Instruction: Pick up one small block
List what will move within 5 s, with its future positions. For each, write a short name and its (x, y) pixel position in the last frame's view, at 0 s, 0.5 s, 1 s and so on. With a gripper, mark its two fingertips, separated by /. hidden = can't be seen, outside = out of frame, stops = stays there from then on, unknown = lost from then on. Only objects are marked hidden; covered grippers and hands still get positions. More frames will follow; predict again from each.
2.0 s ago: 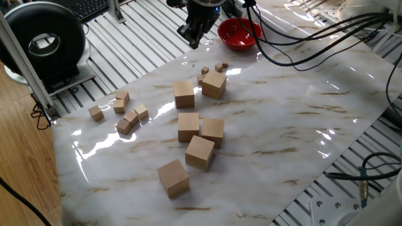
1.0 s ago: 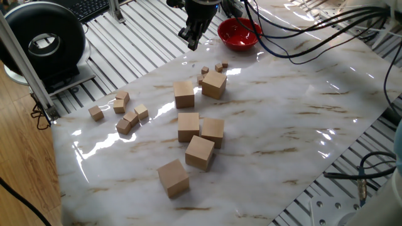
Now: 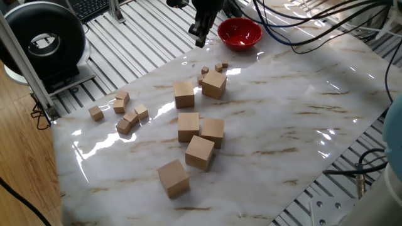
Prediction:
gripper: (199, 47)/(199, 47) (201, 47)/(201, 47) (190, 46)/(190, 46) (153, 55)/(153, 54) (136, 72)/(136, 72) (141, 95)/(141, 95) (142, 108)/(135, 93) (141, 107)/(130, 92) (143, 109)/(131, 95) (143, 119)/(133, 104) (145, 121)/(137, 108)

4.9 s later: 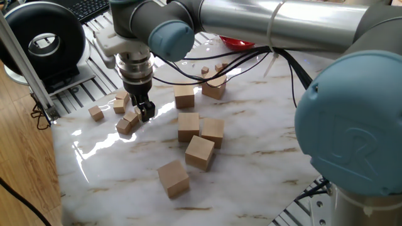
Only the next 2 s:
small light wooden block: (141, 112) (143, 113) (147, 109) (151, 94) (158, 78)
gripper: (145, 121)/(136, 107) (145, 120)/(142, 115) (148, 113)/(146, 110) (152, 99)/(150, 95) (159, 83)/(157, 79)

